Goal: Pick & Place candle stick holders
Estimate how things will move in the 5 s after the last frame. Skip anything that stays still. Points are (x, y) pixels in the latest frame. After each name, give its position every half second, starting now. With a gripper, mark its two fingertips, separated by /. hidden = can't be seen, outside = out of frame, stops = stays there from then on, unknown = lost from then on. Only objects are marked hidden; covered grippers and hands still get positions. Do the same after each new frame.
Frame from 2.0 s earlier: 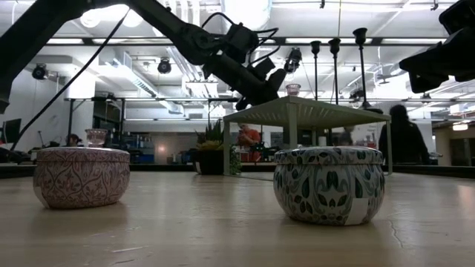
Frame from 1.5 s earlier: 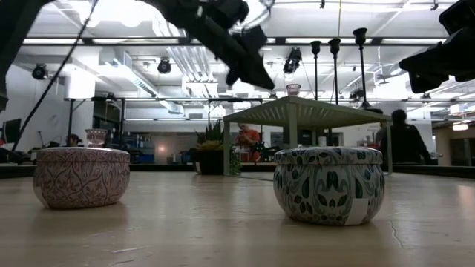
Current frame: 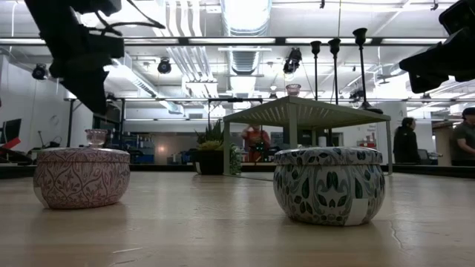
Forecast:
medium pink glass candlestick holder: (96, 152) (96, 152) (98, 152) (105, 152) (111, 152) (127, 140) (187, 78) (254, 72) (283, 73) (288, 79) (292, 86)
robot's left gripper: (100, 109)/(108, 112) (92, 122)/(98, 128) (97, 127)/(102, 132) (102, 132)/(109, 133) (108, 140)/(113, 141) (125, 128)/(129, 126) (183, 68)/(188, 59) (256, 51)/(262, 42) (285, 76)/(293, 70) (298, 88)/(306, 83) (295, 75)/(303, 70)

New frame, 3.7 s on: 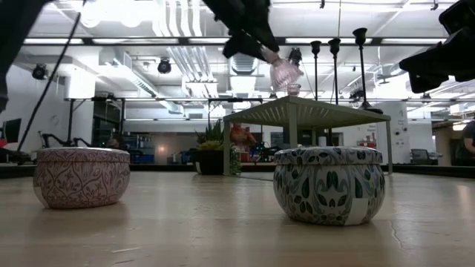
medium pink glass candlestick holder: (281, 69) (285, 75) (289, 82) (294, 88) (295, 90) (295, 90) (297, 90) (299, 91) (304, 92) (308, 93) (313, 94)
robot's left gripper: (270, 60)/(277, 52) (292, 81)/(300, 76) (300, 84)/(309, 79) (298, 71)/(307, 66) (292, 61)/(303, 55) (272, 88)/(281, 84) (275, 112)/(284, 111) (286, 104)/(295, 102) (285, 103)/(294, 103) (293, 101)/(303, 101) (296, 103)/(307, 102)

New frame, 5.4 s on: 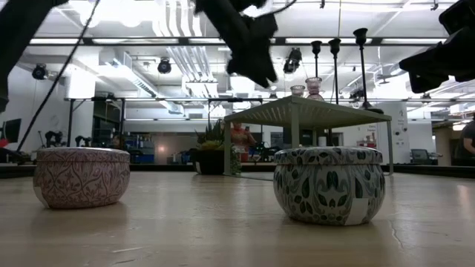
large pink glass candlestick holder: hidden hidden hidden hidden hidden hidden hidden hidden hidden (91, 72) (246, 21)
robot's left gripper: (268, 85)/(275, 80) (197, 31)/(194, 17) (66, 27)/outside outside outside outside outside outside outside (97, 36)/(95, 31) (226, 6)/(227, 2)

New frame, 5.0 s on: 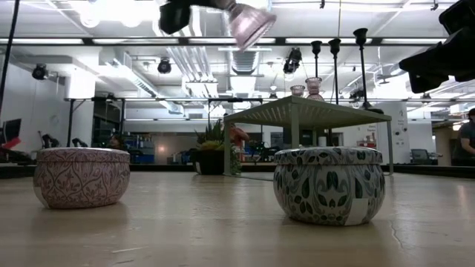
large pink glass candlestick holder: (246, 21) (281, 35) (291, 59) (290, 74) (289, 79) (291, 81) (289, 82) (284, 85) stops
robot's left gripper: (226, 6)/(227, 2) (267, 24)/(268, 21) (282, 53)/(284, 51) (275, 66)/(276, 64) (283, 73)/(285, 71) (286, 72)/(288, 68) (275, 76)/(278, 72) (278, 74)/(282, 69) (283, 67)/(292, 56) (276, 45)/(282, 33) outside
robot's right gripper: (401, 66)/(401, 66) (401, 66)/(401, 66) (401, 66)/(401, 66) (401, 66)/(401, 66) (400, 65)/(400, 65) (400, 65)/(400, 65) (400, 65)/(400, 65) (400, 65)/(400, 65) (400, 64)/(400, 64) (385, 39)/(385, 39) (371, 53)/(368, 63)

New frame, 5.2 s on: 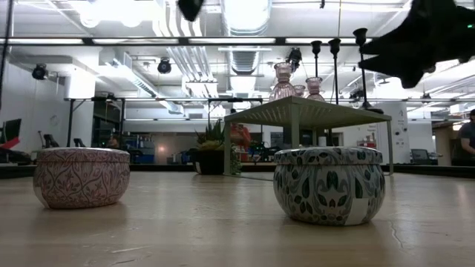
large pink glass candlestick holder: (284, 85) (284, 85) (284, 85) (281, 85) (280, 85) (277, 85) (275, 85) (281, 84) (299, 84) (315, 83) (331, 84)
robot's left gripper: outside (160, 5)/(159, 4) (130, 25)/(129, 24) (108, 28)/(107, 27) (102, 59)/(100, 58) stops
robot's right gripper: (359, 53)/(358, 65) (316, 64)/(321, 72) (290, 72)/(298, 78) (281, 80)/(289, 85) (277, 72)/(285, 79) (265, 73)/(275, 80) (268, 76)/(275, 80) (273, 78)/(278, 82) (293, 76)/(297, 79) (309, 78)/(313, 81) (327, 81)/(330, 84)

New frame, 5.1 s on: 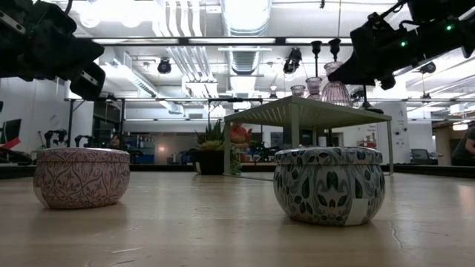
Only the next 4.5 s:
robot's right gripper: (329, 79)/(333, 82) (332, 84)/(336, 85) (332, 84)/(336, 85) (332, 84)/(337, 86) (332, 83)/(341, 87) (343, 82)/(350, 90) (364, 79)/(366, 91) (375, 25)/(361, 56) outside/(336, 42) outside/(317, 47)

